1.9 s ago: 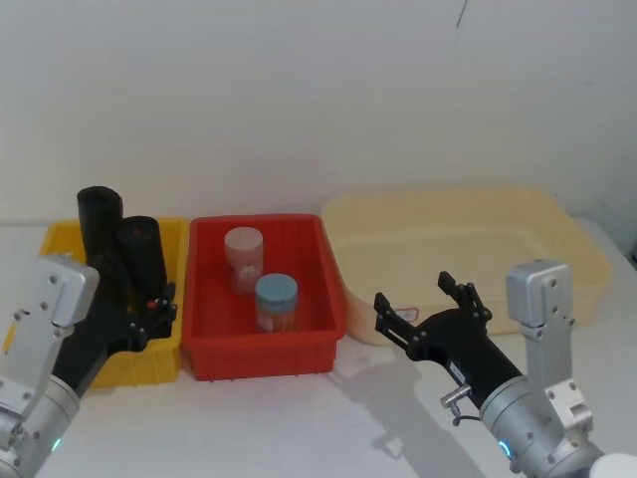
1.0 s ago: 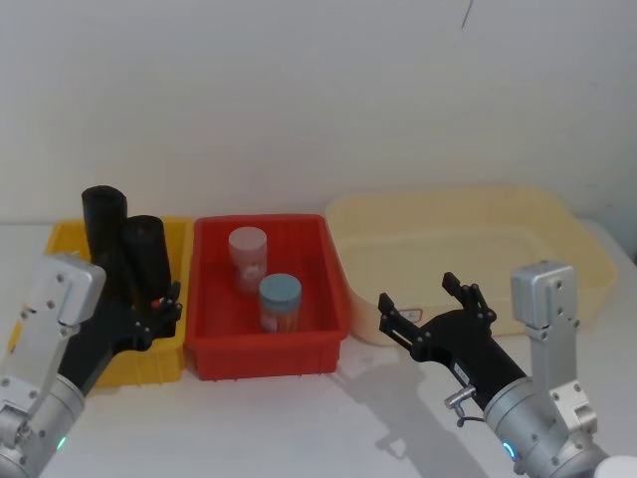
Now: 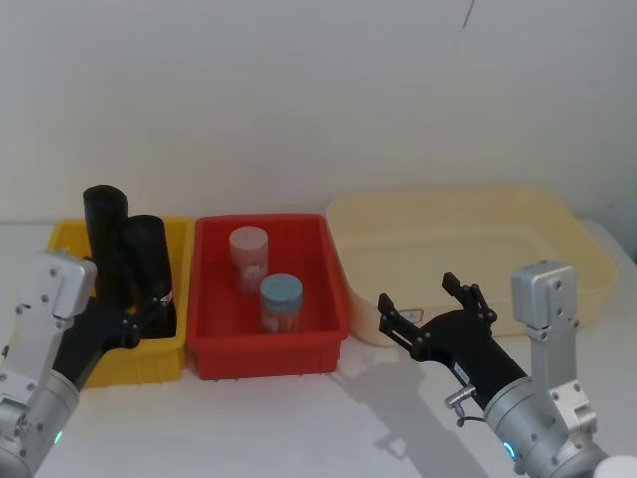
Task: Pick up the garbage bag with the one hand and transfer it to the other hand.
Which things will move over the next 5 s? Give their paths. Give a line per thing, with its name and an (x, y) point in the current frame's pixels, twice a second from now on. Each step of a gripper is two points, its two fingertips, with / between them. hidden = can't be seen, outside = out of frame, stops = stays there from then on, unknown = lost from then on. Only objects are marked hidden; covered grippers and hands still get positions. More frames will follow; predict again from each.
black garbage bag roll: (148, 277) (148, 277) (148, 277) (146, 274) (155, 253) (186, 208) (237, 193) (302, 199) (366, 204) (384, 216) (389, 225)
left gripper: (88, 261)/(159, 287) (98, 250)/(168, 275) (105, 241)/(172, 261) (111, 233)/(170, 247) (130, 211)/(180, 220) (167, 166)/(215, 177) (222, 151)/(268, 164) (290, 155)/(334, 171) (357, 159)/(400, 178) (374, 170)/(418, 190) (379, 179)/(423, 198)

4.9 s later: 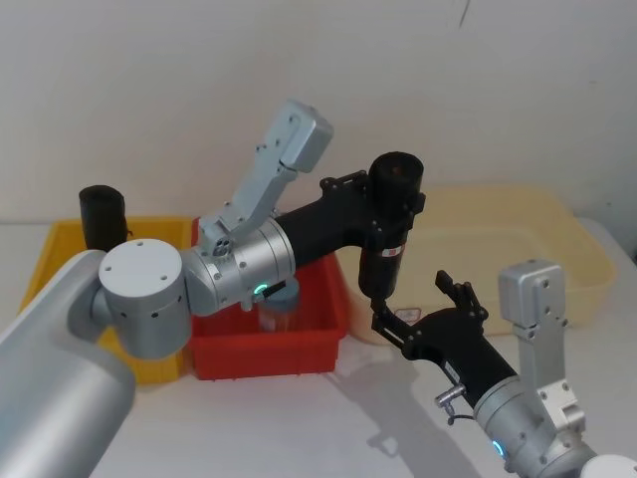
black garbage bag roll: (388, 224) (390, 228) (390, 228) (390, 228) (391, 228) (391, 226) (416, 217) (458, 220) (490, 244) (476, 250) (462, 255)
left gripper: (378, 178)/(422, 197) (380, 181)/(425, 200) (380, 181)/(425, 201) (380, 181)/(425, 201) (379, 179)/(428, 204) (378, 174)/(431, 209) (377, 171)/(430, 212) (377, 171)/(430, 212) (366, 170)/(420, 211) (308, 165)/(368, 203) (251, 160)/(316, 195)
right gripper: (376, 300)/(441, 275) (362, 302)/(429, 263) (354, 283)/(420, 255) (345, 264)/(411, 247) (349, 255)/(406, 244) (356, 252)/(405, 244) (383, 243)/(432, 236) (430, 227)/(480, 219) (464, 210)/(515, 199) (426, 214)/(481, 194) (387, 218)/(446, 189)

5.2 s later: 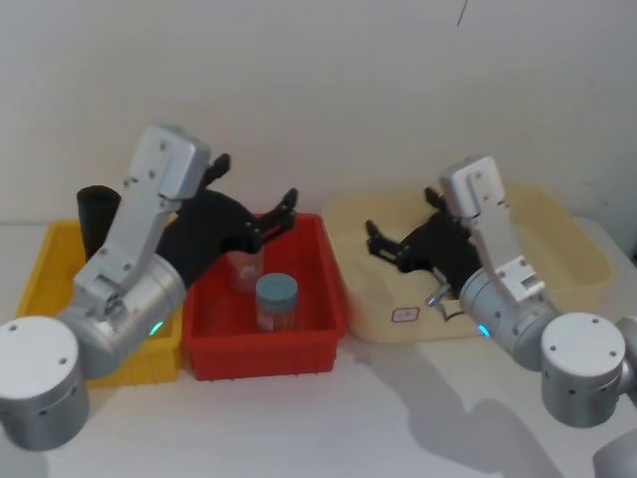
jar with blue lid: (279, 303) (279, 303) (279, 303) (279, 303) (279, 303) (279, 303) (279, 303) (280, 302) (280, 295) (276, 278) (292, 235)
left gripper: (225, 158)/(293, 192) (125, 171)/(206, 197) (25, 199)/(110, 225) (0, 189)/(74, 210) (0, 192)/(66, 210) (0, 193)/(62, 211) (0, 193)/(61, 211) (0, 193)/(61, 211) (0, 193)/(60, 211) stops
right gripper: (369, 224)/(429, 191) (312, 286)/(362, 242) (283, 305)/(336, 263) (276, 308)/(328, 269) (267, 311)/(318, 273) (260, 308)/(311, 269) (261, 297)/(312, 262) (260, 298)/(310, 266) (258, 293)/(306, 264) (254, 272)/(299, 249) (272, 223)/(315, 203)

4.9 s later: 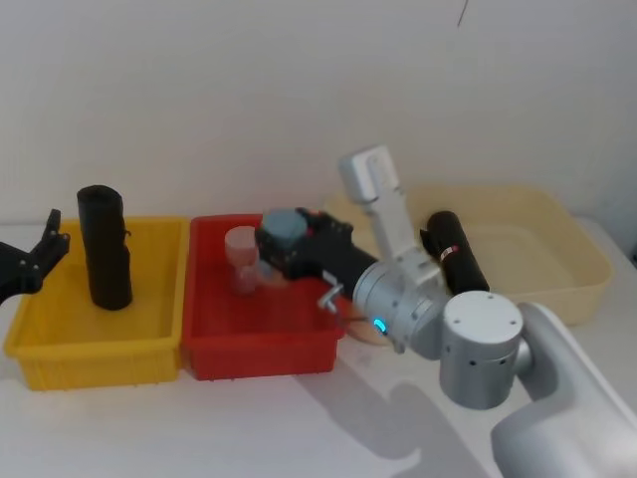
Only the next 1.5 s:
jar with blue lid: (280, 246) (341, 191) (402, 214) (420, 259)
right gripper: (259, 234)/(302, 213) (323, 177)/(367, 161) (382, 204)/(424, 186) (393, 241)/(445, 215)

